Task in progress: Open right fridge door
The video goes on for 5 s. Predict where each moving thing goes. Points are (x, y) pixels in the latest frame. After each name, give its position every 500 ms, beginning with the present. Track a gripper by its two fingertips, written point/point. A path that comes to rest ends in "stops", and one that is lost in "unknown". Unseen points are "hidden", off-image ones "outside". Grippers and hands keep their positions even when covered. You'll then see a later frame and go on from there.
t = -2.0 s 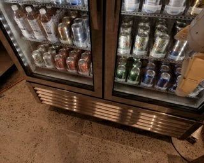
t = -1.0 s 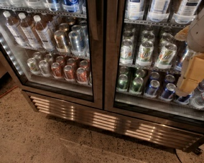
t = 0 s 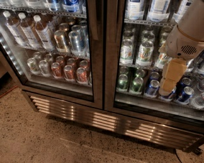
robot gripper: (160, 50)/(163, 94) (159, 50)/(163, 94) (160, 53)/(169, 94) (160, 54)/(173, 93) (158, 54)/(171, 95) (159, 58)/(171, 100) (159, 63)/(171, 108) (152, 65)/(166, 111) (144, 67)/(160, 114) (139, 69)/(159, 117) (138, 70)/(160, 117)

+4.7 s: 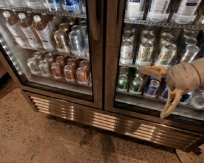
steel-framed glass fridge door: (155, 62) (155, 62) (155, 62) (155, 62) (155, 62) (155, 62) (155, 62) (155, 66) stops
robot gripper: (139, 69)/(162, 117) (138, 70)/(159, 117) (141, 70)/(157, 117) (146, 70)/(154, 118) (148, 70)/(154, 119) (151, 62)/(157, 118) (155, 54)/(161, 117) (154, 54)/(160, 117) (154, 52)/(160, 116) (154, 49)/(160, 115) (147, 50)/(154, 116)

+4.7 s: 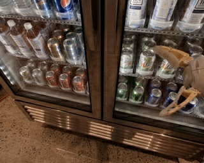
robot gripper: (154, 48)/(160, 115) (143, 51)/(151, 117) (131, 53)/(142, 119) (123, 55)/(136, 121) (122, 54)/(135, 121) (122, 55)/(136, 121) (122, 54)/(136, 121) (130, 52)/(134, 119) (133, 51)/(132, 118) (132, 51)/(133, 117) (131, 49)/(133, 113)

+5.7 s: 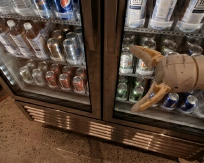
steel-framed glass fridge door: (155, 67) (155, 67) (155, 67) (155, 67) (155, 67) (159, 73) (169, 78) (169, 78) (169, 78) (167, 79) (166, 79)
robot gripper: (130, 48)/(132, 110) (129, 50)/(132, 109) (129, 46)/(132, 109) (130, 43)/(131, 107) (133, 41)/(127, 104) (134, 41)/(127, 104) (138, 41)/(127, 103) (137, 41)/(122, 86) (137, 41)/(120, 71) (132, 45)/(122, 67) (127, 49)/(123, 63)

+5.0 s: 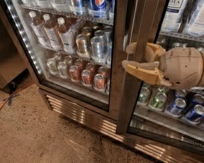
steel-framed glass fridge door: (166, 79) (163, 76) (155, 70) (144, 63) (133, 59) (126, 55) (127, 56) (128, 55) (129, 54) (131, 52) (148, 56)
robot gripper: (127, 49)/(123, 63) (122, 53)/(121, 63) (122, 57)/(121, 64) (121, 63)/(121, 65) (121, 63)/(121, 66) (120, 64)/(120, 66) (121, 70)/(121, 73) (123, 80)/(122, 82) (124, 89)/(124, 92) (125, 99)/(125, 101) (126, 102)/(125, 104)

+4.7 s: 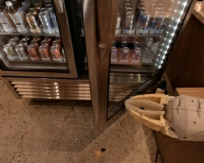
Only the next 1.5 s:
steel-framed glass fridge door: (131, 52) (156, 58) (179, 67) (182, 74)
robot gripper: (126, 102)/(125, 104) (126, 102)/(125, 104) (126, 102)/(125, 104) (125, 100)/(125, 109)

